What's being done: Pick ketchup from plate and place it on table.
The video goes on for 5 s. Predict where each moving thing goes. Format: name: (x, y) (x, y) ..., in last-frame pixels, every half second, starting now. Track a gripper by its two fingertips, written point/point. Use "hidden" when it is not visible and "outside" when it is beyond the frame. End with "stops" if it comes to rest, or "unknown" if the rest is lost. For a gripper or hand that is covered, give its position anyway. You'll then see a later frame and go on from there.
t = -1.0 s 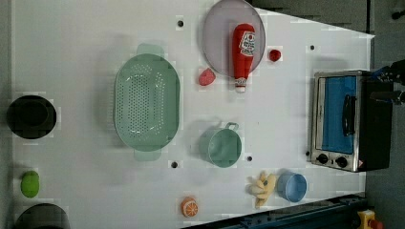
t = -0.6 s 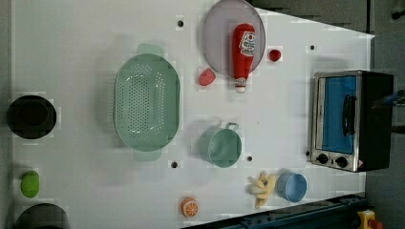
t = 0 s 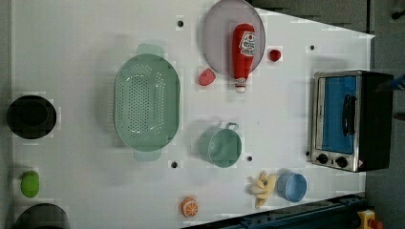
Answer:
red plush ketchup bottle: (243, 54) (243, 54) (243, 54) (243, 54) (243, 55) (244, 52) (253, 48) (293, 48) (363, 63) (353, 97) (307, 115)
black robot gripper: (378, 89)/(392, 116) (309, 74)/(328, 95) (271, 63)/(292, 77) (250, 51)/(268, 55) (234, 54)/(255, 56) (231, 54)/(252, 55) (240, 49)/(259, 50) (276, 48)/(296, 50) (342, 62)/(364, 65) (335, 93)/(357, 96) (291, 112)/(313, 114)

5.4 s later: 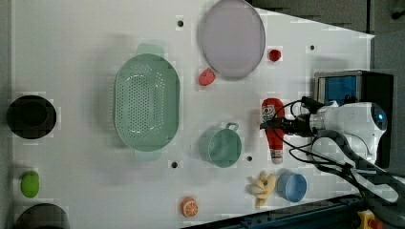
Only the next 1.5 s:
red plush ketchup bottle: (274, 128) (264, 131) stops
black robot gripper: (260, 127)/(280, 127) (281, 116)/(301, 125) (343, 103)/(363, 119) (387, 99)/(403, 117)

